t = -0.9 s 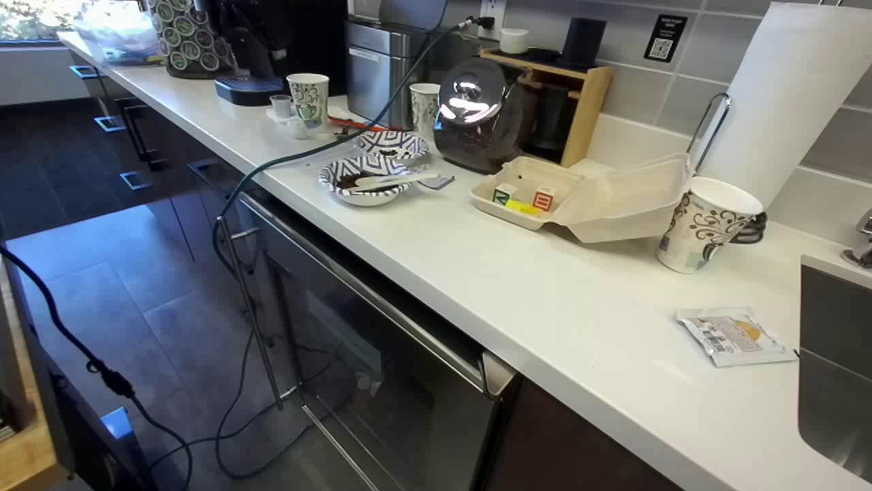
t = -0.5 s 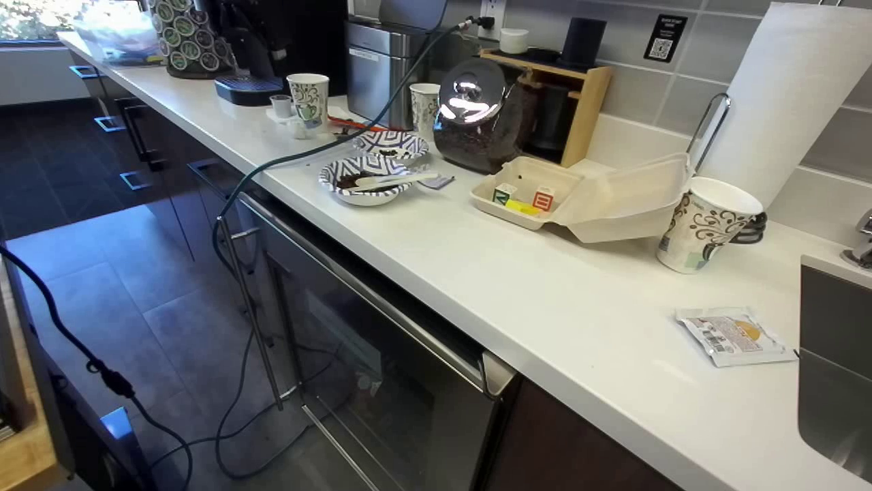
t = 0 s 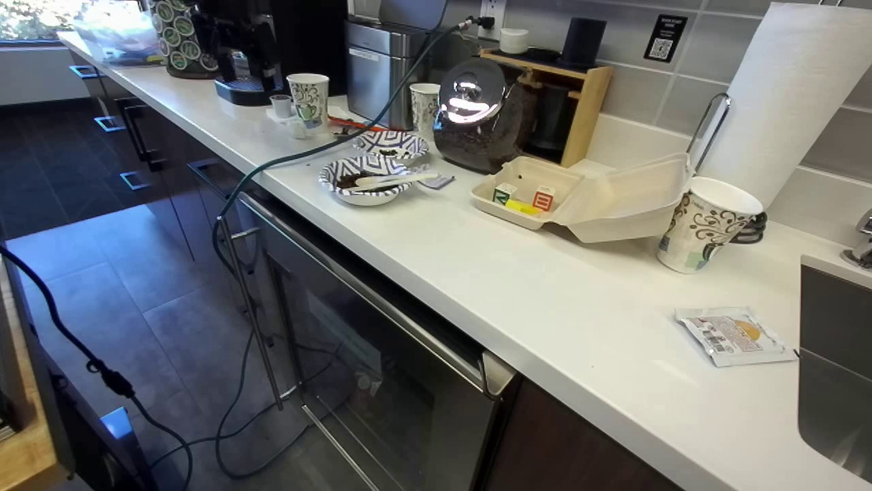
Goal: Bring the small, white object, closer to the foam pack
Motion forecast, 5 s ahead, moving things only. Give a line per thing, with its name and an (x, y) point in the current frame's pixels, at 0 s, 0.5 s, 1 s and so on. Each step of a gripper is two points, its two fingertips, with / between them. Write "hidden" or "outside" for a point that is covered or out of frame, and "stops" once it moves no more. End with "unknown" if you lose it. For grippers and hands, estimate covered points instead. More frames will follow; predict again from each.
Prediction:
small white crumpled paper: (297, 130) (297, 130) (297, 130) (298, 128) (307, 108) (329, 77) (354, 55) (391, 86) (428, 118) (464, 157) (498, 209)
gripper: (270, 91)/(233, 84) (292, 111)/(255, 107) (305, 126)/(275, 122) (308, 134)/(298, 133) (308, 111)/(305, 111) (345, 58)/(342, 59) (358, 56)/(355, 57) (418, 93)/(415, 93) (459, 152)/(455, 151) (466, 166)/(462, 164) (514, 240)/(510, 237)

